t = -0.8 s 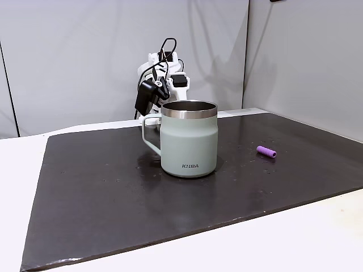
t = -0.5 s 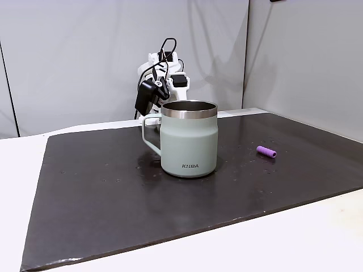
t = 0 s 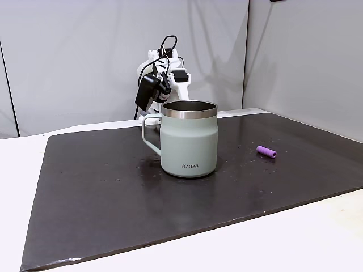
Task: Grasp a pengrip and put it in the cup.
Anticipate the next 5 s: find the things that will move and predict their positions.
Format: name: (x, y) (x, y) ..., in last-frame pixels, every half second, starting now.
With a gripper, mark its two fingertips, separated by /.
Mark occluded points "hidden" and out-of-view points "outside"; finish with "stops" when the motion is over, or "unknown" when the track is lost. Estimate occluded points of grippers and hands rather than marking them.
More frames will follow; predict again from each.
white robot gripper: (184, 116)/(187, 116) (195, 96)/(198, 95) (217, 83)/(220, 82) (236, 83)/(239, 82) (237, 97)/(240, 95) (237, 117)/(252, 114) (243, 127)/(261, 124) (249, 137)/(270, 134) (254, 145)/(277, 143) (255, 150)/(271, 147) (255, 154)/(265, 151)

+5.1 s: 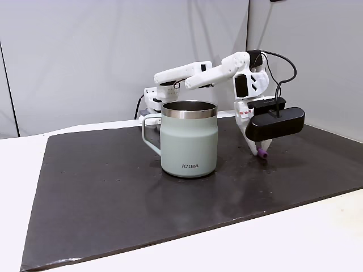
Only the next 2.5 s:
purple pen grip: (261, 152) (253, 132) (239, 96) (206, 54) (185, 48) (182, 57)
white robot gripper: (255, 155)/(264, 152) (248, 134)/(256, 131) (235, 99)/(242, 94) (202, 59)/(211, 53) (182, 53)/(190, 48) (179, 62)/(187, 57)

